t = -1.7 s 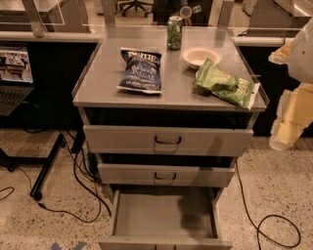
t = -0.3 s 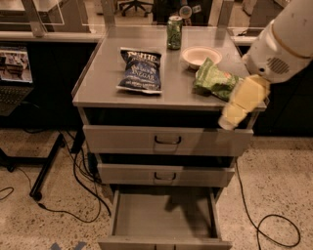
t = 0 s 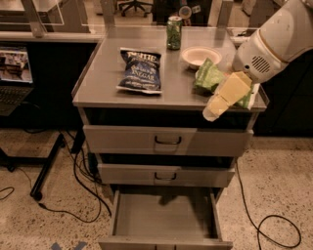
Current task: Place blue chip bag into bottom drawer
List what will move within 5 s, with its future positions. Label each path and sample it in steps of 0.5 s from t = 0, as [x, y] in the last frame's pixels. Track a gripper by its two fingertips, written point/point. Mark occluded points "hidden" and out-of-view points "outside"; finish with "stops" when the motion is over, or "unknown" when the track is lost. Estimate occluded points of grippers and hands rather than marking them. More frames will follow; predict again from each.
robot gripper: [208, 116]/[232, 63] [209, 118]/[234, 66] [195, 114]/[218, 66] [175, 104]/[194, 62] [158, 91]/[175, 52] [149, 91]/[166, 53] [140, 91]/[157, 54] [136, 94]/[152, 60] [136, 91]/[148, 64] [136, 87]/[144, 70] [138, 83]/[143, 74]

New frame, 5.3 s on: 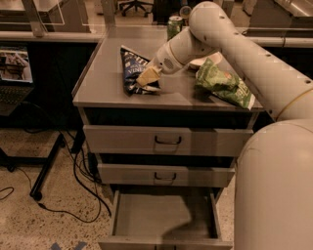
blue chip bag: [138, 73] [142, 78] [152, 84] [152, 96] [152, 107] [155, 121] [161, 142] [164, 162] [166, 173] [167, 180] [168, 186]
robot gripper: [138, 82]/[142, 75] [144, 84]/[148, 77] [156, 90]/[160, 80] [155, 102]/[160, 91] [154, 115]/[160, 103] [156, 131]/[162, 118] [161, 152]/[169, 140] [164, 173]/[171, 162] [165, 184]/[173, 173] [166, 189]/[173, 179] [167, 194]/[174, 185]

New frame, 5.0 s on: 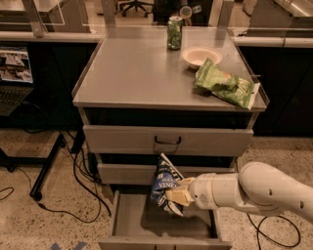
blue chip bag: [168, 186] [174, 198] [176, 209] [176, 216] [175, 219] [175, 222] [175, 223] [179, 222] [180, 221] [182, 222] [183, 223]
robot gripper: [167, 194]/[174, 185] [173, 205]/[180, 197] [176, 216]/[182, 209] [176, 222]/[182, 216] [176, 224]/[181, 220] [176, 225]/[180, 222] [176, 225]/[180, 221] [179, 224]/[183, 220] [181, 222]/[185, 219] [183, 222]/[187, 219] [184, 223]/[187, 220]

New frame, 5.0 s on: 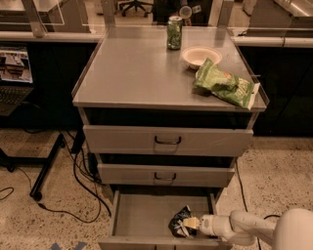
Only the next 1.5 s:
robot gripper: [184, 223]/[187, 220] [184, 223]/[188, 220] [180, 222]/[191, 219] [177, 221]/[195, 218]

